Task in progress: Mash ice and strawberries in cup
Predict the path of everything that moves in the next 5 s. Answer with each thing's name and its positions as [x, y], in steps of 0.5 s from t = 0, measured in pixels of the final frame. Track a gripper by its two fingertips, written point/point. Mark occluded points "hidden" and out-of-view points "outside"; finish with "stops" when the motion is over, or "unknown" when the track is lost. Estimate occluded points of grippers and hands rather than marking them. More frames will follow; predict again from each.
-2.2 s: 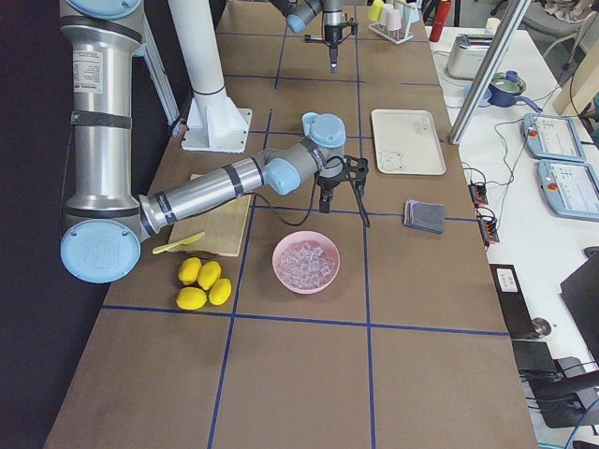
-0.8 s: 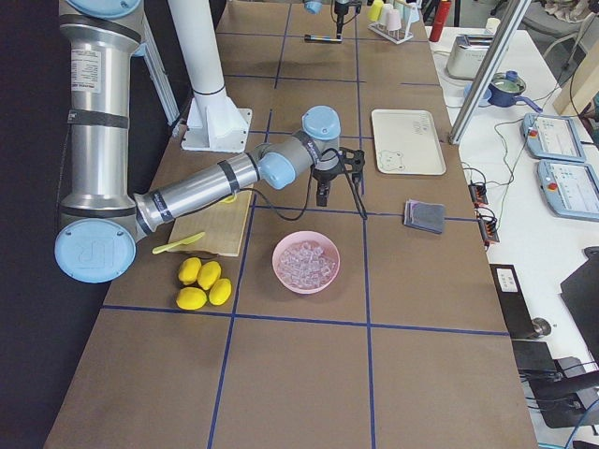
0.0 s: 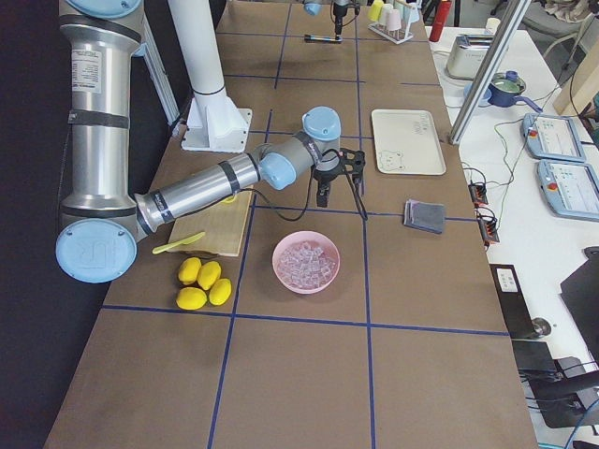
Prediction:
metal muddler with black tip: [323, 38] [323, 38] [323, 38] [323, 38] [325, 38] [323, 52] [321, 69] [316, 84] [315, 92] [318, 94] [316, 100]
robot's left gripper: [335, 32]/[335, 39] [335, 33]/[335, 40] [335, 35]/[334, 42] [334, 39]/[334, 41] [336, 41]/[336, 43] [343, 47]/[341, 48] [336, 71]/[332, 71] [329, 83]/[323, 84] [324, 80]/[319, 83] [328, 83]/[322, 86] [326, 89]/[320, 92]

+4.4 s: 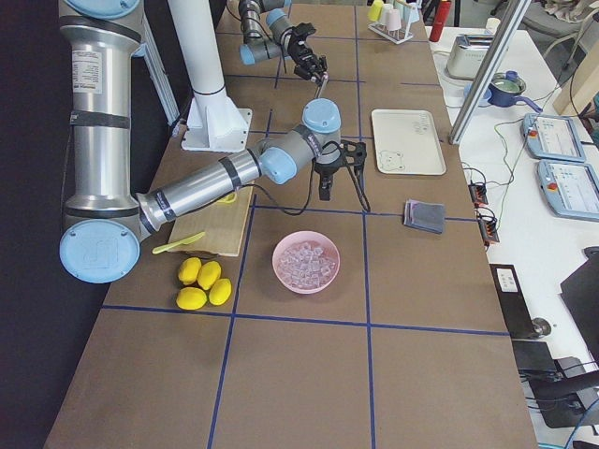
metal muddler with black tip: [318, 93] [317, 99] [315, 103] [313, 105] [312, 106] [313, 100] [323, 90] [338, 79] [351, 68] [351, 56] [337, 39]
robot's left gripper: [328, 81]/[322, 84] [327, 87]/[321, 90] [324, 94]/[319, 97] [322, 96]/[316, 99] [321, 97]/[316, 99] [322, 92]/[316, 94] [331, 77]/[325, 79] [349, 67]/[344, 71] [362, 61]/[358, 66] [364, 52]/[361, 56] [352, 34]/[350, 37]

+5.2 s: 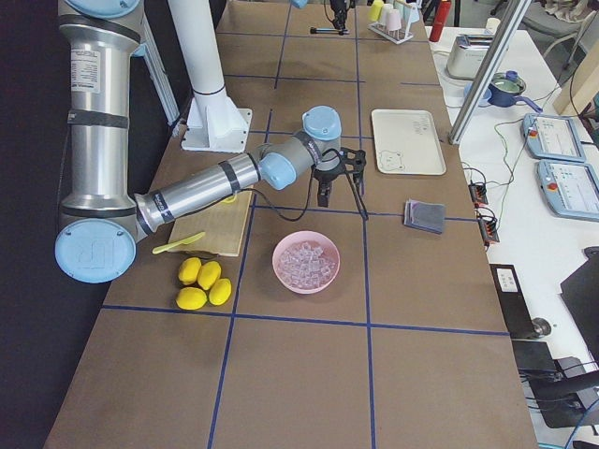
metal muddler with black tip: [329, 31] [326, 32] [323, 34] [321, 35] [321, 36] stops
robot's left gripper: [344, 31]/[342, 34] [335, 31]/[334, 34] [333, 33]/[333, 36] [332, 34]/[332, 38] [333, 35]/[332, 39] [332, 36]/[332, 39] [332, 38]/[331, 42] [331, 38]/[331, 43] [332, 34]/[331, 45] [334, 22]/[332, 31] outside/[335, 1]
robot's right gripper: [329, 178]/[326, 204] [329, 178]/[325, 204] [329, 178]/[325, 204] [329, 178]/[325, 204] [329, 178]/[325, 204] [329, 178]/[325, 204] [329, 178]/[325, 204] [329, 178]/[325, 204] [329, 178]/[325, 204] [327, 184]/[323, 210] [321, 220]/[319, 248]

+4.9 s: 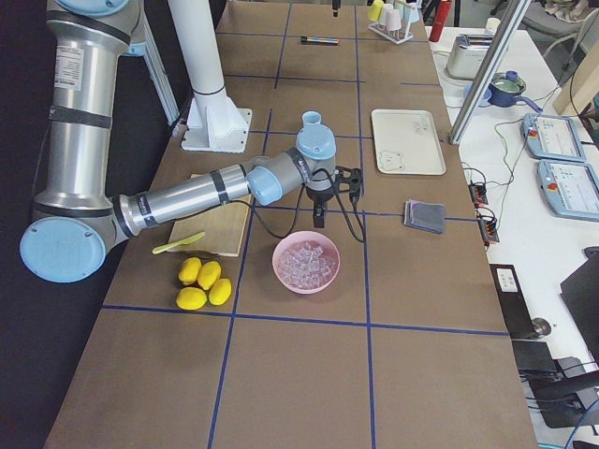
robot's left gripper: outside/[335, 5] outside outside outside outside outside outside outside outside outside outside
robot's right gripper: [322, 212]/[320, 240] [313, 262]/[314, 293] [313, 268]/[314, 299] [314, 271]/[315, 302] [312, 275]/[314, 307] [302, 277]/[308, 309] [294, 266]/[300, 297] [293, 266]/[298, 298] [291, 266]/[296, 298] [293, 260]/[297, 291] [287, 255]/[291, 287]

